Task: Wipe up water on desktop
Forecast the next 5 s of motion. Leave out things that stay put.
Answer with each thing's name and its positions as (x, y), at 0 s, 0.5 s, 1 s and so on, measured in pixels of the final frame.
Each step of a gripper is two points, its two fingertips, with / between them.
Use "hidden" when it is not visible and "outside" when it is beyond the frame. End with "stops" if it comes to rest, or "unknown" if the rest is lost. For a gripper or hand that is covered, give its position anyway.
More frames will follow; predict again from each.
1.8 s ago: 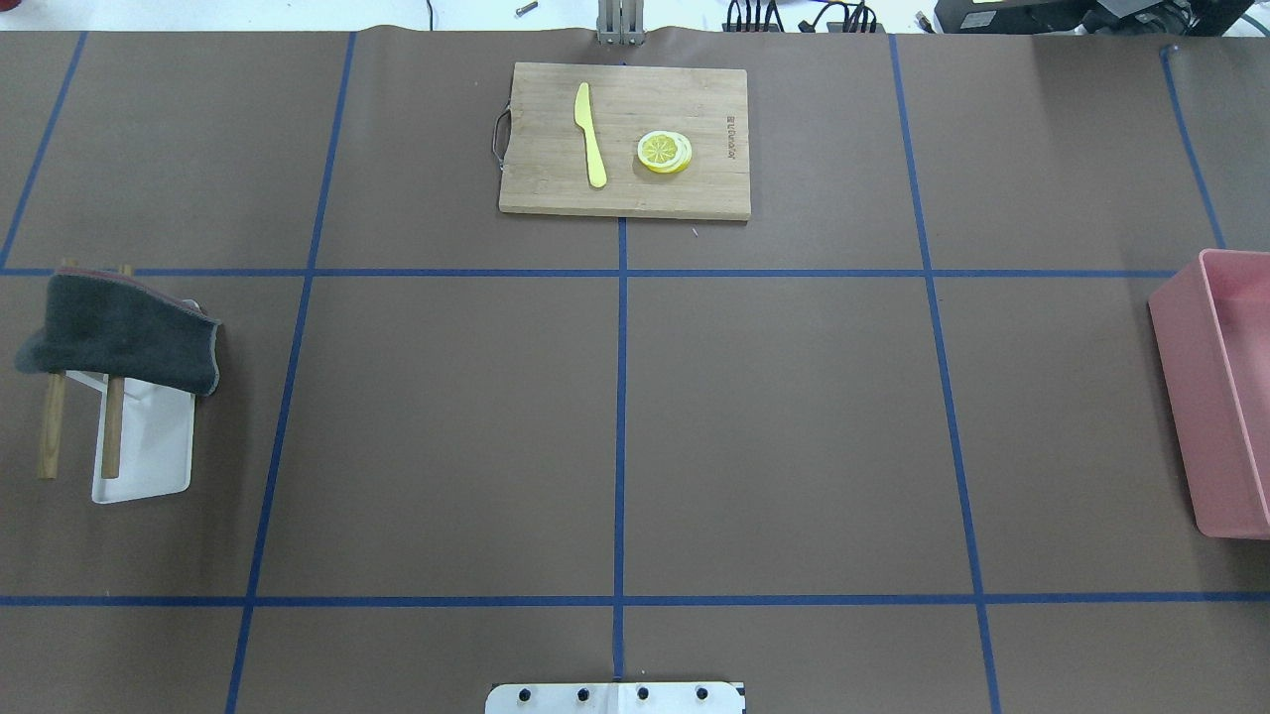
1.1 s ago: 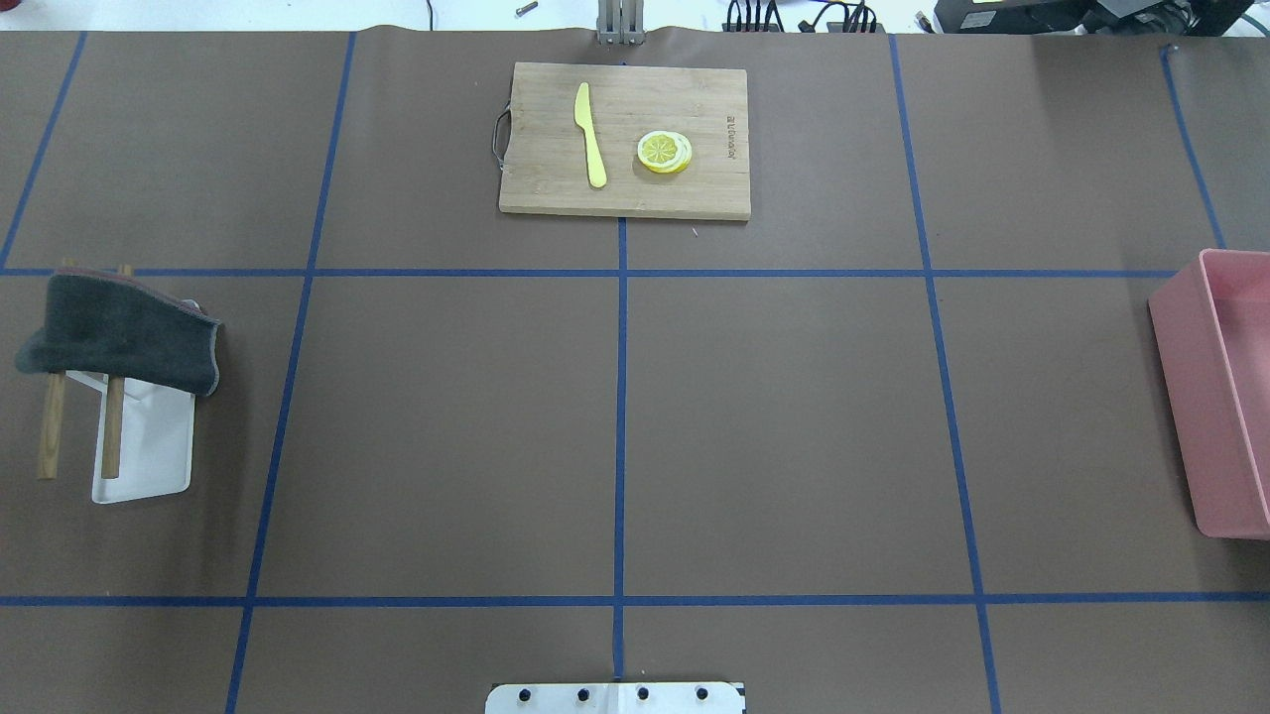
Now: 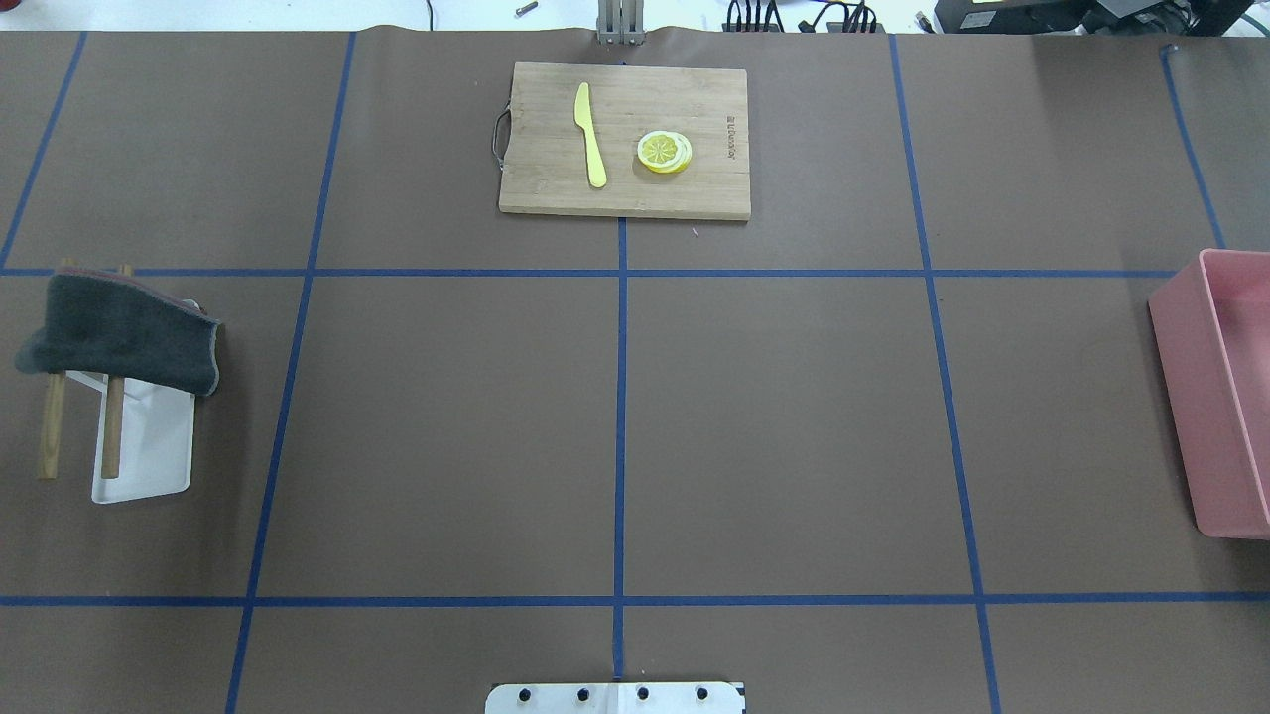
robot's left gripper: outside outside outside outside outside outside outside outside/(27, 248) (12, 296)/(85, 280) (35, 303)/(77, 294) (33, 309)/(73, 301)

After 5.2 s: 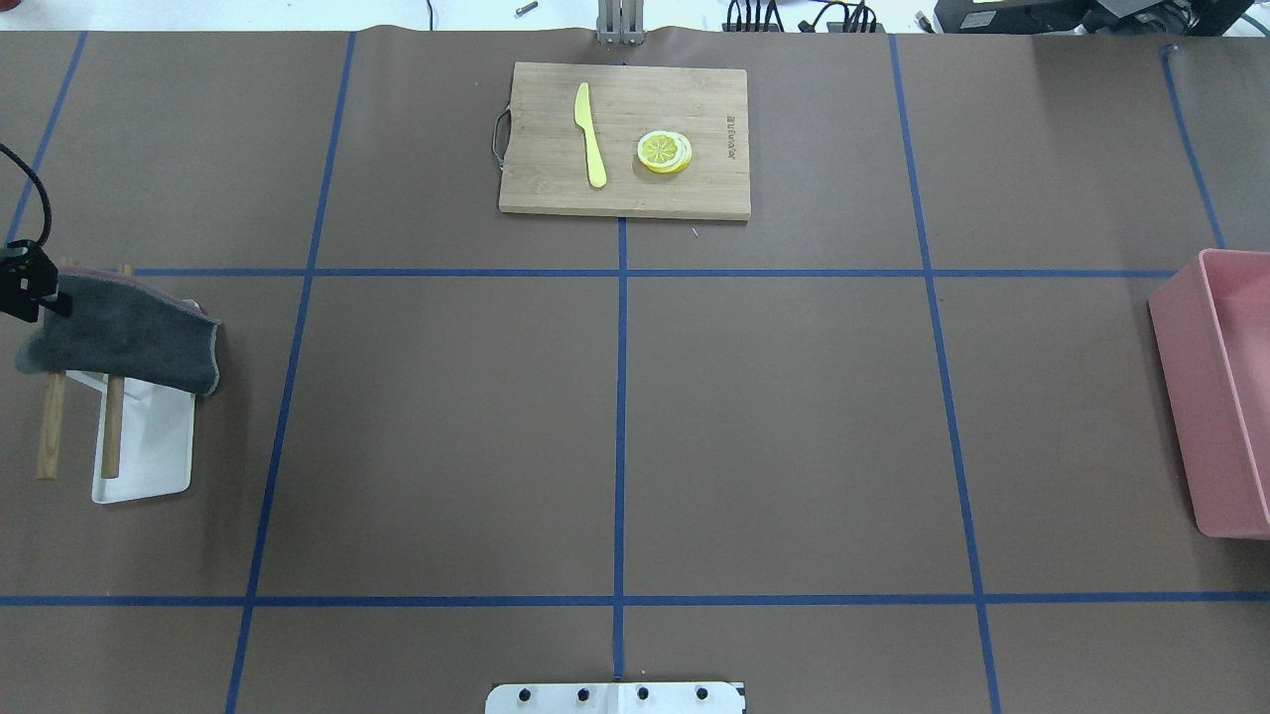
dark gray cloth: (121, 333) (123, 331) (120, 326) (81, 289) (98, 215) (315, 224) (456, 252) (551, 277) (607, 304) (638, 318) (661, 320)
robot's left gripper: (35, 311)/(70, 303) (53, 307)/(55, 307) (50, 302)/(52, 302) (11, 258)/(13, 258) (57, 162)/(59, 161) (276, 171)/(278, 170) (431, 199)/(433, 197) (537, 221)/(539, 219) (582, 240)/(583, 238) (640, 263)/(642, 261) (658, 260)/(660, 257)
robot's right gripper: outside outside outside outside outside outside (1144, 214)/(1185, 173) (908, 263)/(948, 208) (740, 348)/(786, 292) (703, 377)/(749, 320) (688, 394)/(734, 336)

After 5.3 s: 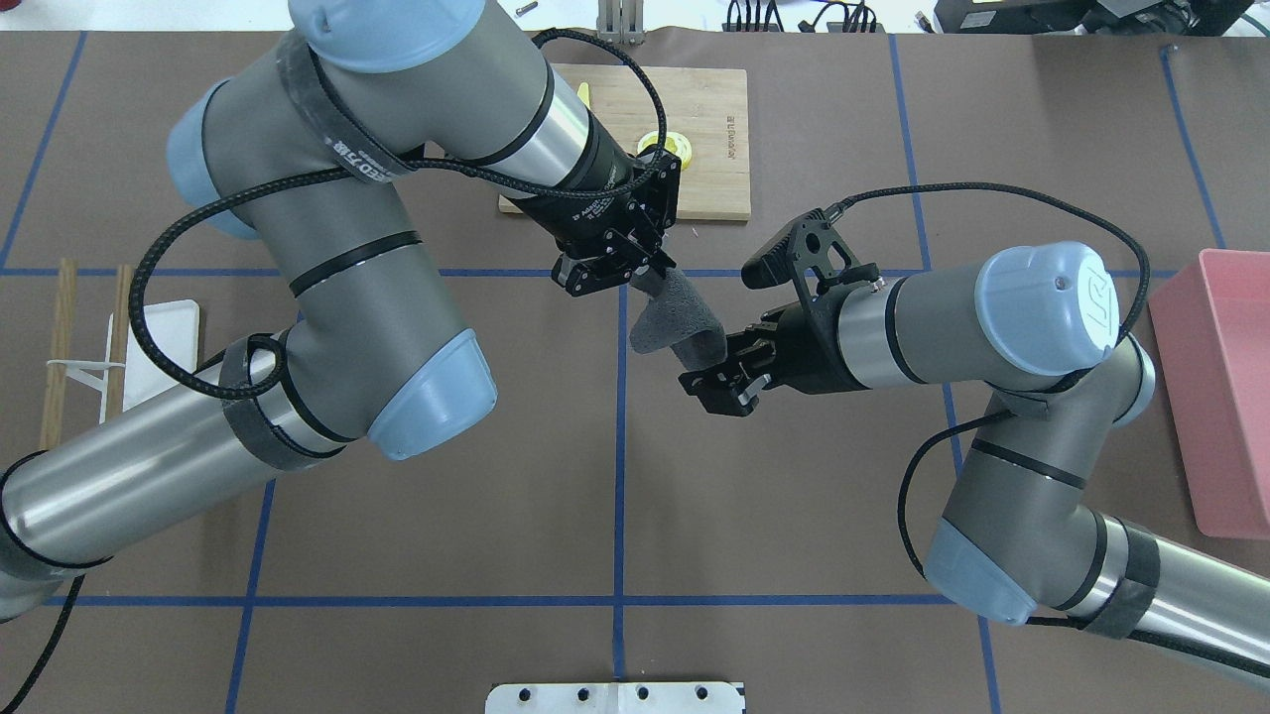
dark gray cloth: (677, 321) (675, 331) (698, 338) (774, 341) (849, 343) (908, 357) (909, 412) (863, 481) (818, 512) (877, 426) (955, 346)
robot's left gripper: (661, 266)/(663, 264) (666, 271)/(668, 269) (645, 271)/(676, 231) (562, 282)/(616, 205) (435, 246)/(499, 170) (350, 231)/(421, 162) (326, 234)/(399, 169) (314, 228)/(388, 164) (213, 235)/(296, 182) (49, 236)/(147, 200) outside/(36, 188)
robot's right gripper: (684, 388)/(726, 345) (697, 369)/(698, 368) (698, 368)/(700, 367) (736, 351)/(738, 350) (855, 319)/(856, 319) (912, 349)/(914, 349) (924, 432)/(925, 432) (844, 536)/(845, 535) (801, 539)/(803, 538) (860, 414)/(862, 414) (960, 323)/(962, 322)

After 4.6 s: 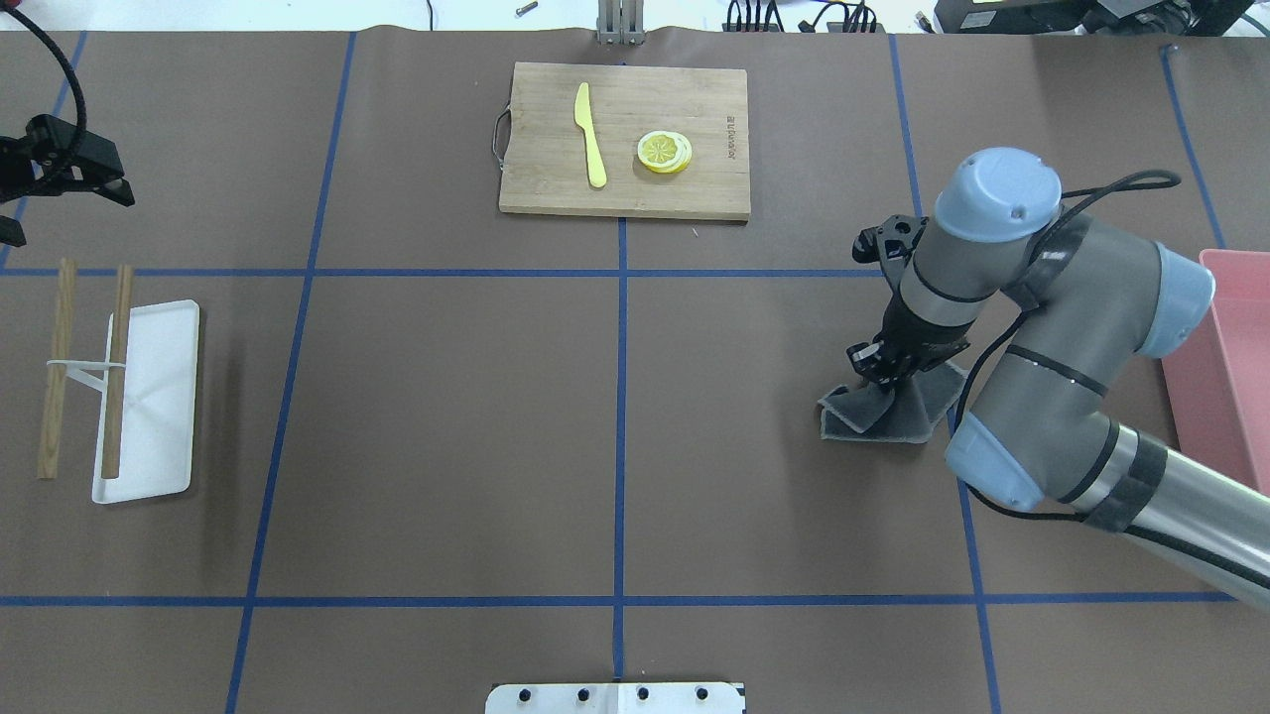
dark gray cloth: (893, 403) (962, 340) (949, 361) (894, 476) (884, 523) (908, 466) (960, 389) (1022, 315) (1085, 240) (1206, 250) (1255, 350)
robot's left gripper: (22, 229)/(122, 194) outside/(3, 192) outside outside outside outside outside outside stops
robot's right gripper: (886, 386)/(888, 386) (968, 317)/(969, 317) (943, 381)/(945, 380) (888, 514)/(890, 514) (897, 584)/(899, 583) (923, 486)/(925, 485) (947, 391)/(949, 391) (969, 294)/(970, 294) (1064, 204)/(1066, 204) outside outside

